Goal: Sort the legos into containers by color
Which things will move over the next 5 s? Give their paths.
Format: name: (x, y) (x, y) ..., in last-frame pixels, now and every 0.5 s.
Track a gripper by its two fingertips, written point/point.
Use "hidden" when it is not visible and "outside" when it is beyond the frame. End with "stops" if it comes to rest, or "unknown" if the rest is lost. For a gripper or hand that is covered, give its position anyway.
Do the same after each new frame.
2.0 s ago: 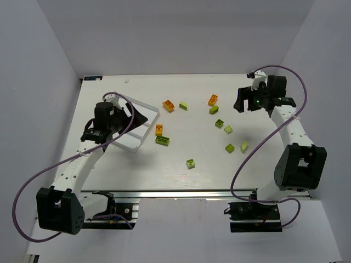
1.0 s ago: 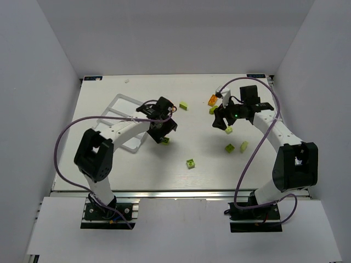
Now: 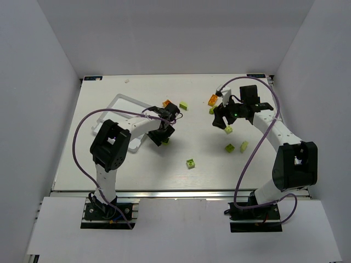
long green brick: (162, 141) (163, 142) (154, 124) (145, 108) (143, 111) stops
robot's left gripper: (159, 144)/(167, 136) (161, 144)/(166, 141) (160, 121)/(165, 117) (142, 110)/(147, 106) (136, 113)/(148, 105) (134, 118)/(148, 109) (132, 130)/(146, 122) (134, 133)/(147, 124) (135, 134)/(148, 125) (133, 132)/(147, 124) (129, 135)/(142, 126)
robot's right gripper: (213, 124)/(221, 115) (213, 125)/(221, 116) (213, 124)/(214, 123) (205, 134)/(210, 126) (197, 144)/(203, 135) (194, 141)/(201, 134) (208, 111)/(218, 106) (214, 122)/(223, 115) (217, 125)/(221, 122) (193, 114)/(196, 109) (153, 113)/(156, 109)

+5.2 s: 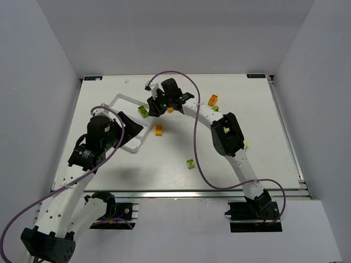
rounded green brick: (214, 110) (214, 110) (214, 110) (214, 110) (214, 110) (214, 110) hidden hidden hidden (151, 105) (151, 110)
robot's left gripper: (129, 136)/(142, 127) (132, 137)/(145, 127) (152, 126)/(157, 123) (160, 127)/(171, 121) (158, 132)/(169, 126) (156, 133)/(167, 127) (154, 134)/(165, 127) (152, 137)/(163, 130) (144, 137)/(155, 129) (136, 143)/(148, 134) (137, 144)/(148, 135)
robot's right gripper: (149, 114)/(152, 110) (142, 113)/(147, 106) (182, 86)/(186, 84) (209, 105)/(218, 102) (211, 112)/(224, 111) (206, 111)/(218, 111) (212, 112)/(217, 112) (208, 115)/(212, 113) (166, 111)/(168, 108) (151, 110)/(153, 106) (145, 113)/(149, 106)

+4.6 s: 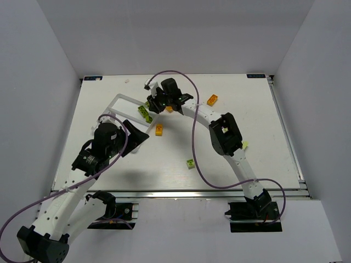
rounded green brick: (150, 105) (152, 112) hidden hidden hidden hidden hidden hidden hidden (152, 113) (152, 113)
yellow-orange brick: (159, 130) (159, 130) (159, 130) (159, 130) (159, 130) (159, 126) (159, 122) (159, 117) (145, 118) (134, 125) (133, 128)
robot's left gripper: (136, 144)/(147, 135) (138, 143)/(149, 135) (147, 137)/(151, 135) (150, 129)/(162, 125) (153, 124)/(164, 122) (155, 126)/(164, 125) (159, 129)/(165, 129) (158, 120)/(163, 119) (129, 120)/(134, 117) (129, 126)/(137, 121) (133, 118)/(138, 115)
robot's right gripper: (149, 109)/(151, 106) (146, 111)/(150, 105) (181, 85)/(182, 84) (202, 110)/(209, 107) (211, 111)/(218, 107) (213, 110)/(220, 107) (213, 110)/(219, 107) (213, 113)/(219, 110) (209, 112)/(215, 109) (206, 109)/(214, 105) (203, 96)/(212, 92)

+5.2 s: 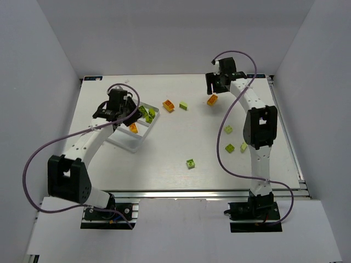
long orange brick: (212, 100) (211, 100) (213, 100) (172, 107) (140, 120) (141, 128) stops
rounded orange brick: (168, 106) (168, 106) (168, 106) (168, 106) hidden hidden hidden hidden (168, 106) (164, 99) (138, 115)
robot's left gripper: (136, 119)/(142, 115) (134, 123)/(141, 117) (135, 128)/(142, 121) (130, 125)/(136, 119) (125, 134)/(133, 127) (126, 135)/(135, 128) (130, 137)/(138, 130) (131, 136)/(138, 129) (131, 137)/(138, 130) stops
robot's right gripper: (208, 93)/(219, 91) (207, 100)/(220, 101) (209, 101)/(215, 101) (167, 106)/(169, 102) (137, 121)/(139, 118) (134, 123)/(139, 116) (166, 92)/(174, 86) (166, 104)/(174, 97) (167, 109)/(172, 104) (168, 106)/(171, 103) (135, 120)/(137, 115)

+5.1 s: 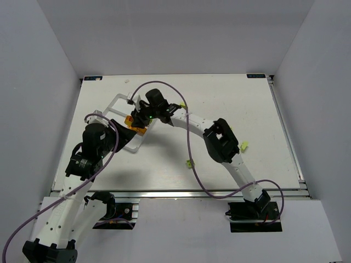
rounded orange brick: (131, 121) (128, 119) (126, 122) hidden (119, 120) (119, 120) (119, 120) hidden hidden (119, 120) (119, 120)
square green brick: hidden hidden (230, 148) (230, 148) (230, 148) (230, 148) hidden hidden (166, 108) (141, 111) (136, 112)
robot's left gripper: (127, 138)/(135, 131) (125, 140)/(133, 133) (127, 138)/(134, 133) (153, 128)/(158, 126) (174, 132)/(183, 129) (167, 133)/(177, 130) (161, 139)/(171, 135) (154, 134)/(164, 130) (138, 134)/(147, 129) (134, 138)/(144, 132) (146, 135)/(150, 133)
robot's right gripper: (132, 125)/(134, 120) (128, 120)/(131, 115) (127, 121)/(131, 114) (186, 86)/(194, 80) (221, 121)/(226, 119) (225, 152)/(233, 143) (226, 153)/(233, 145) (217, 136)/(220, 132) (157, 115)/(160, 111) (139, 109)/(143, 106) (141, 108)/(146, 104)

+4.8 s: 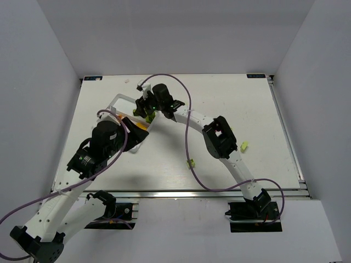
lime green brick: (190, 163) (190, 163) (190, 163) (190, 163) (188, 164) (187, 163) (186, 163) (186, 163) (187, 163) (177, 151) (150, 137)
robot's left gripper: (137, 138)/(147, 132) (163, 140)/(165, 139) (183, 151)/(196, 147) (186, 163)/(200, 159) (187, 165)/(201, 162) (185, 162)/(198, 159) (181, 161)/(195, 159) (179, 165)/(193, 164) (183, 166)/(193, 166) (181, 162)/(189, 162) (139, 139)/(148, 136)
robot's right gripper: (136, 112)/(142, 105) (176, 87)/(181, 84) (214, 114)/(225, 111) (220, 112)/(231, 109) (222, 116)/(233, 113) (224, 117)/(235, 115) (224, 117)/(235, 115) (225, 117)/(236, 115) (225, 117)/(236, 115) (227, 118)/(234, 116) (222, 129)/(223, 129)

